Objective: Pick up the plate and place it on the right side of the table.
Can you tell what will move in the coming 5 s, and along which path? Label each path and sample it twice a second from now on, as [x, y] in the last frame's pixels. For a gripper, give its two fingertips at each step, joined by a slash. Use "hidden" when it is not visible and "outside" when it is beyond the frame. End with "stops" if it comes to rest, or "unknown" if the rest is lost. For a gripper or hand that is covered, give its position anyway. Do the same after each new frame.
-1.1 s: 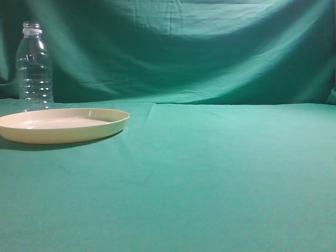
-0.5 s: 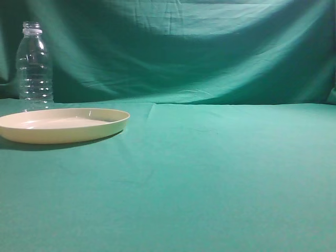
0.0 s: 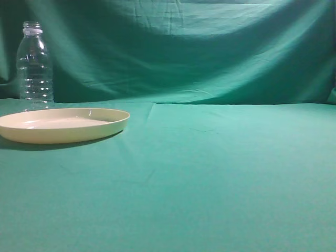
cream round plate: [62, 125] [62, 125] [62, 125] [62, 125] [62, 125] [62, 125] [62, 125] [69, 119] [107, 60] [208, 12] [327, 56]
black robot gripper: outside outside outside outside [169, 46]/[179, 48] [122, 90]/[138, 91] [105, 120]/[140, 122] [120, 111]/[134, 113] [129, 98]/[134, 97] outside outside

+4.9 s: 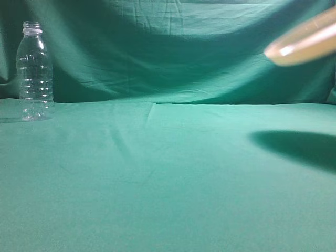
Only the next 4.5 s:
cream round plate: [323, 33] [335, 114] [335, 126] [335, 129] stops

